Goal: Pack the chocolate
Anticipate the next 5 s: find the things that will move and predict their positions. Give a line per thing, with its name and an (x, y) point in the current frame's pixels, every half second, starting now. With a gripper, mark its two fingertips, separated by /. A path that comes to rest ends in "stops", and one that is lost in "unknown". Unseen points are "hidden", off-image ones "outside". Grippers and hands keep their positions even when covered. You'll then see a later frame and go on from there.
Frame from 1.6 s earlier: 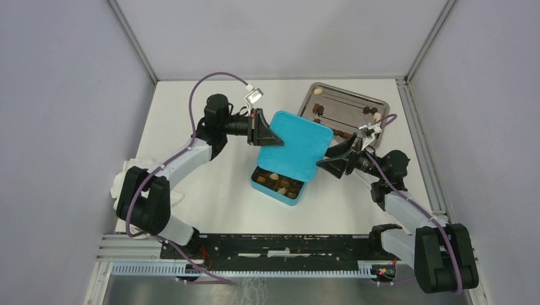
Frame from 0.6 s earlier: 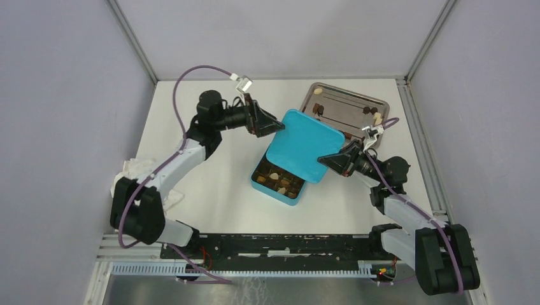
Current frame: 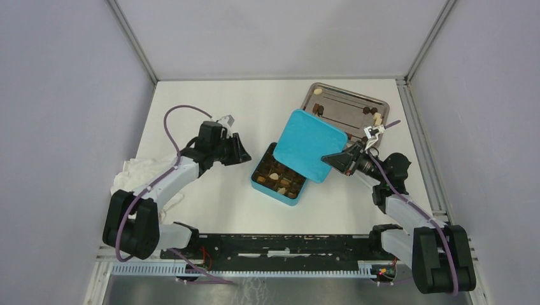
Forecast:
blue square lid: (310, 146) (312, 145) (313, 145) (317, 143) (318, 142) (316, 144) (315, 145) (298, 147) (284, 160) stops
blue box of chocolates: (282, 174) (289, 174) (296, 174) (296, 174) (294, 174) (289, 171) (284, 169) stops
robot's left gripper: (245, 159)/(251, 158) (255, 174)/(256, 174) (257, 171)/(266, 171) (267, 158)/(274, 158) (272, 157)/(275, 157) (266, 153)/(266, 153) (250, 147)/(261, 146) (227, 153)/(245, 155) (234, 163)/(250, 163) (234, 163)/(250, 164) (233, 158)/(252, 157)
robot's right gripper: (322, 157)/(323, 156) (323, 156)/(324, 156) (324, 156)/(325, 155) (328, 154)/(329, 153) (330, 153)/(330, 153) (328, 154)/(329, 154) (327, 155)/(327, 154) (313, 150)/(313, 150) (298, 162)/(298, 162) stops

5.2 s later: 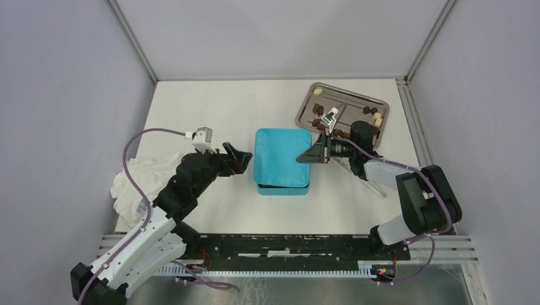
blue square lid: (283, 158) (299, 148) (315, 138) (327, 131) stops
blue box of chocolates: (284, 169) (284, 169) (284, 169) (284, 169) (283, 169) (281, 170) (281, 171) (269, 176) (264, 173) (265, 172) (269, 170)
robot's left gripper: (232, 155)/(250, 153) (232, 150)/(249, 148) (243, 165)/(251, 163) (250, 159)/(262, 158) (255, 161)/(262, 161) (258, 161)/(259, 161) (259, 161)/(259, 161) (244, 159)/(244, 159) (240, 158)/(240, 158) (241, 159)/(241, 159) (248, 164)/(248, 164)
robot's right gripper: (297, 160)/(297, 160) (304, 152)/(304, 152) (338, 137)/(338, 137) (338, 139)/(338, 139) stops

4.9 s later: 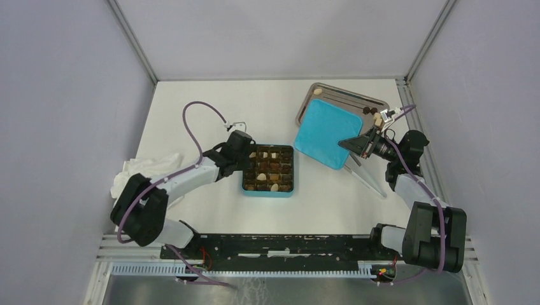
blue square lid: (328, 134) (323, 136) (318, 137) (301, 149) (287, 159) (277, 167) (280, 168) (278, 168) (279, 169) (282, 169) (288, 169)
blue box of chocolates: (268, 170) (274, 171) (279, 171) (279, 171) (279, 171) (279, 171) (279, 171) (279, 171) (280, 171) (282, 171) (288, 170)
robot's left gripper: (247, 162)/(247, 162) (252, 165)/(263, 163) (240, 156)/(258, 155) (238, 157)/(256, 160) (235, 166)/(252, 166) (239, 172)/(256, 171) (246, 176)/(263, 176) (250, 172)/(266, 172) (253, 174)/(268, 174) (255, 174)/(270, 175) (261, 176)/(276, 178)
robot's right gripper: (339, 142)/(339, 142) (339, 142)/(339, 142) (330, 145)/(331, 144) (297, 164)/(297, 163) (288, 167)/(288, 167) (290, 168)/(290, 168) (293, 168)/(294, 168) (297, 164)/(299, 164) (307, 163)/(312, 161) (303, 169)/(306, 159) (318, 161)/(323, 151)

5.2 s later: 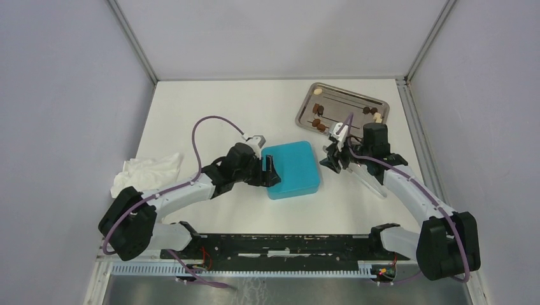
robot's left gripper: (266, 178)/(281, 180) (275, 178)/(290, 182) (258, 169)/(272, 170) (254, 178)/(260, 178) (262, 175)/(266, 176) (263, 176)/(267, 176) (254, 171)/(260, 172) (257, 170)/(272, 171) (262, 167)/(276, 168) (252, 163)/(257, 163) (261, 172)/(264, 172)
robot's right gripper: (320, 162)/(326, 149) (328, 163)/(334, 147) (325, 179)/(326, 165) (328, 169)/(329, 167) (322, 170)/(323, 168) (320, 172)/(321, 170) (333, 153)/(335, 149) (314, 170)/(315, 166) (311, 173)/(311, 169) (329, 161)/(331, 158) (321, 168)/(322, 166)

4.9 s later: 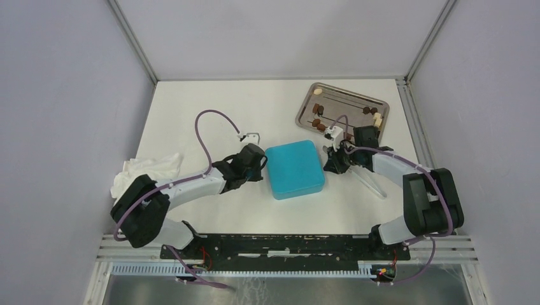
robot's left gripper: (256, 171)/(260, 171) (268, 172)/(271, 172) (263, 179)/(266, 179) (251, 168)/(263, 169) (254, 166)/(270, 165) (253, 163)/(268, 162) (252, 147)/(257, 146) (252, 148)/(257, 147) (252, 157)/(258, 156) (251, 166)/(257, 166) (264, 165)/(270, 166)
robot's right gripper: (324, 168)/(325, 166) (322, 168)/(323, 166) (318, 171)/(319, 169) (328, 152)/(338, 135) (312, 158)/(322, 145) (314, 159)/(324, 150) (326, 152)/(337, 136) (328, 165)/(331, 160) (322, 172)/(326, 167) (320, 174)/(323, 169) (325, 171)/(329, 164)

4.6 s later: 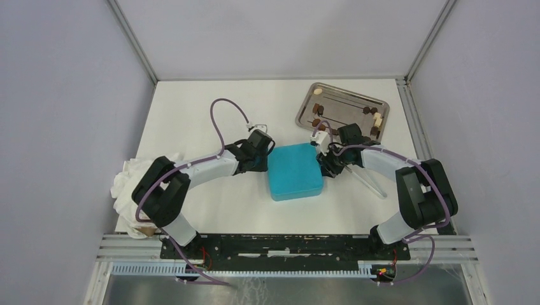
robot's left gripper: (260, 166)/(266, 166) (265, 164)/(271, 164) (265, 165)/(271, 166) (268, 168)/(275, 169) (261, 167)/(271, 168) (291, 173)/(295, 174) (302, 175)/(303, 175) (305, 176)/(305, 176) (307, 177)/(308, 177) (306, 178)/(307, 178) (290, 174)/(297, 176)
robot's right gripper: (321, 174)/(324, 168) (327, 169)/(334, 159) (320, 165)/(329, 149) (320, 170)/(328, 160) (324, 165)/(329, 158) (325, 163)/(330, 157) (331, 158)/(334, 151) (323, 176)/(323, 176) (327, 140)/(327, 140) (320, 153)/(320, 153) (331, 158)/(332, 157)

